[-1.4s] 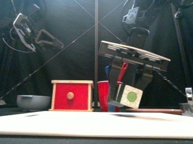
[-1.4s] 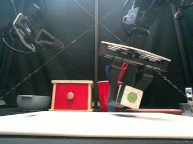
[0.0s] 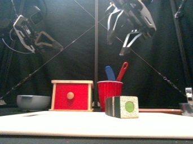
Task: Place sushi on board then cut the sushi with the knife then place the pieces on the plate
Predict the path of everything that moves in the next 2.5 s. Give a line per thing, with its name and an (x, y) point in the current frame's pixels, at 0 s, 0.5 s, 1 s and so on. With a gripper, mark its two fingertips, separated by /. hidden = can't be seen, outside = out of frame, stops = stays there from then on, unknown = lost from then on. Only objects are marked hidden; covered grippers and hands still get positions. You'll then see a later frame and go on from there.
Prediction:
left gripper: (62, 49)/(61, 51) (63, 51)/(61, 53) (63, 53)/(62, 55) (62, 55)/(61, 57) (62, 56)/(60, 57) (61, 57)/(60, 58)
right gripper: (109, 44)/(122, 55) (118, 46)/(124, 52) (122, 53)/(124, 55) (121, 62)/(124, 62) (120, 71)/(123, 70) (119, 76)/(123, 75)

